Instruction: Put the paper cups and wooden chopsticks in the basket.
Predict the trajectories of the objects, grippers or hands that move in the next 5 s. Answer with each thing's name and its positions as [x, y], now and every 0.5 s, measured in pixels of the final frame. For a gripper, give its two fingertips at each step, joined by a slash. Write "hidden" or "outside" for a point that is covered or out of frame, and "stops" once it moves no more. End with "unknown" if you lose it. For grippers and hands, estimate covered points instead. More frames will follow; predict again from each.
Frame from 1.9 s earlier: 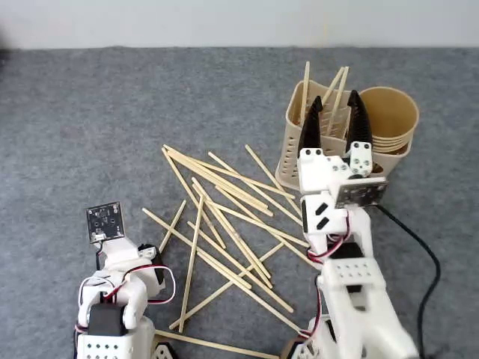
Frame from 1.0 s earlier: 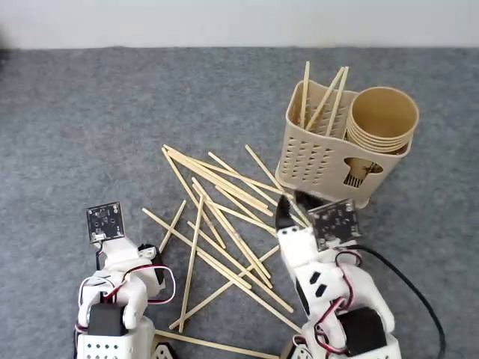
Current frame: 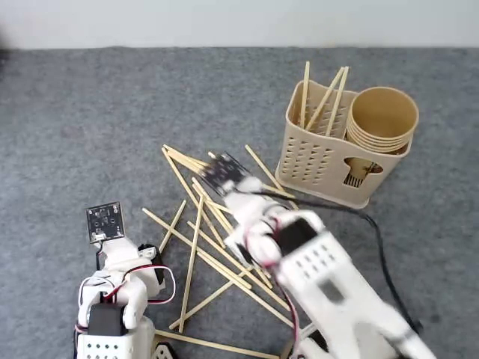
wooden chopstick: [231, 227] [231, 227] [230, 228] [228, 230] [229, 224] [242, 173] [262, 96] [305, 51] [327, 66] [299, 133] [299, 133]
wooden chopstick: [232, 236] [232, 236] [229, 236] [227, 236] [227, 228] [239, 176] [259, 99] [302, 54] [324, 69] [302, 144] [302, 144]
wooden chopstick: [192, 263] [192, 263] [191, 263] [191, 263] [192, 263] [187, 265] [176, 267] stops
right gripper: [241, 238]/[254, 229] [223, 230]/[241, 218] [216, 235]/[235, 222] [217, 233]/[228, 225] [223, 221]/[229, 218] [236, 170]/[243, 167] [255, 94]/[264, 91] [296, 47]/[308, 45] [317, 64]/[329, 63] [309, 88]/[337, 84] [245, 156]/[268, 148]

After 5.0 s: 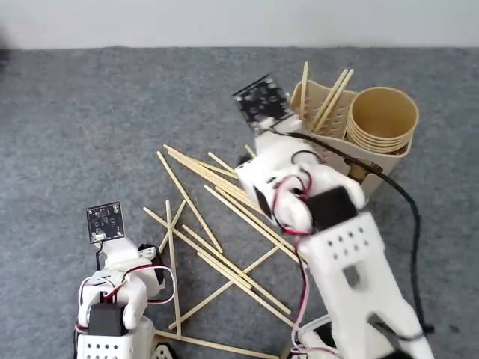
wooden chopstick: [216, 177] [215, 177] [214, 177] [216, 176] [219, 174] [222, 172] [240, 139] [267, 86] [294, 33] [328, 4] [337, 18]
wooden chopstick: [220, 183] [220, 183] [219, 183] [220, 181] [221, 178] [222, 175] [238, 142] [265, 87] [292, 33] [325, 4] [334, 21]
wooden chopstick: [220, 185] [219, 185] [219, 185] [219, 183] [219, 179] [220, 174] [236, 141] [263, 88] [290, 35] [324, 5] [332, 22]
wooden chopstick: [267, 227] [267, 227] [267, 227] [266, 225] [264, 222] [262, 218] [252, 216] [237, 213] [222, 211] [216, 210] [216, 210]
right gripper: [245, 156]/[268, 148] [235, 170]/[255, 161] [225, 183]/[243, 173] [222, 187]/[237, 178] [224, 185]/[236, 178] [227, 183]/[235, 177] [240, 146]/[249, 142] [261, 86]/[274, 83] [281, 26]/[299, 24] [313, 1]/[331, 0] [324, 26]/[339, 25]

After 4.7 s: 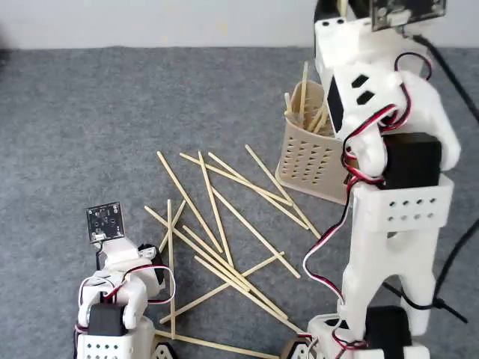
wooden chopstick: [299, 133] [299, 133] [299, 133] [299, 133] [303, 132] [310, 129] [312, 126] stops
wooden chopstick: [344, 0] [332, 30] [330, 42] [337, 43] [333, 70] [332, 103] [325, 105] [323, 105] [320, 125] [316, 124] [316, 123]
wooden chopstick: [341, 0] [329, 34] [325, 50] [330, 54] [324, 87] [322, 121] stops
wooden chopstick: [339, 0] [328, 37] [324, 53] [329, 57] [316, 87] [303, 120] stops
right gripper: [329, 0]/[345, 0] [320, 43]/[335, 42] [318, 61]/[332, 60] [324, 70]/[335, 70] [322, 89]/[334, 88] [321, 112]/[334, 111] [312, 131]/[322, 131] [309, 143]/[318, 143] [310, 158]/[318, 158] [297, 158]/[304, 158] [280, 184]/[288, 183]

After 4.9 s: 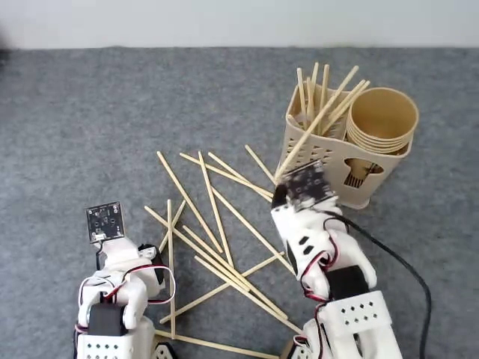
wooden chopstick: [317, 123] [315, 123] [315, 123] [309, 137] [272, 202] [254, 199] [228, 195] [222, 197] [220, 197] stops
wooden chopstick: [254, 231] [254, 231] [254, 231] [254, 231] [254, 231] [253, 231] [253, 231] [253, 231] [253, 231] [253, 231] [252, 244]
wooden chopstick: [216, 210] [216, 210] [216, 210] [215, 210] [215, 210] [214, 211] [214, 211] [214, 211] [214, 211] [213, 211] [206, 216]
right gripper: [279, 185]/[287, 184] [285, 180]/[293, 179] [304, 155]/[311, 153] [278, 165]/[284, 165] [273, 205]/[279, 203] [281, 209]/[287, 206] [266, 218]/[278, 212] [244, 208]/[261, 198] [228, 203]/[246, 192] [213, 198]/[232, 187] [219, 204]/[227, 199]

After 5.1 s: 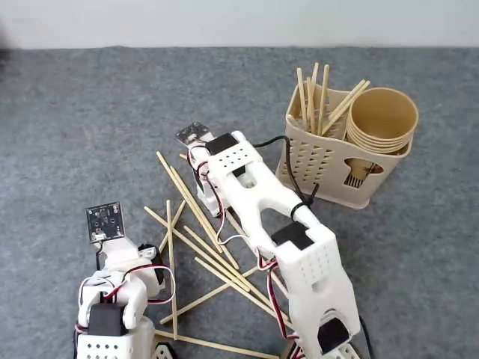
wooden chopstick: [219, 200] [218, 163] [244, 99] [313, 19] [316, 37] [317, 57] [318, 100] [320, 121] stops
wooden chopstick: [251, 247] [253, 216] [270, 155] [318, 73] [319, 81] [320, 94] [323, 115] [327, 121] stops
right gripper: [220, 206]/[226, 202] [221, 171]/[228, 167] [242, 106]/[253, 102] [304, 18]/[319, 16] [308, 38]/[321, 37] [310, 62]/[321, 61] [308, 81]/[328, 78] [257, 129]/[281, 122] [216, 178]/[236, 168] [203, 209]/[221, 197] [197, 223]/[210, 214]

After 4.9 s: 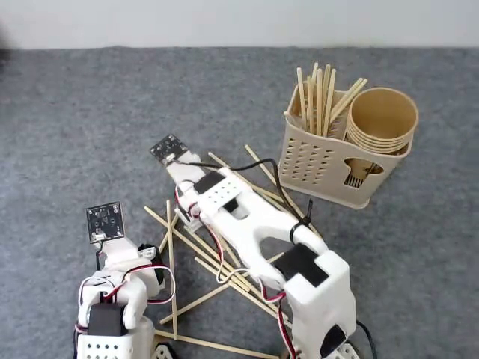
wooden chopstick: [312, 126] [312, 126] [312, 126] hidden hidden hidden [307, 129] [304, 134] [302, 137] stops
wooden chopstick: [204, 217] [211, 219] [230, 177] [276, 114] [314, 61] [311, 76] [324, 108] [332, 121] stops
wooden chopstick: [191, 203] [194, 199] [212, 151] [260, 85] [309, 31] [307, 49] [307, 97] [307, 116] stops
right gripper: [196, 224]/[211, 213] [203, 212]/[208, 208] [220, 166]/[227, 162] [263, 99]/[275, 95] [305, 39]/[316, 37] [304, 60]/[314, 58] [308, 82]/[325, 79] [292, 103]/[315, 98] [265, 148]/[287, 140] [237, 210]/[255, 198] [209, 272]/[224, 256]

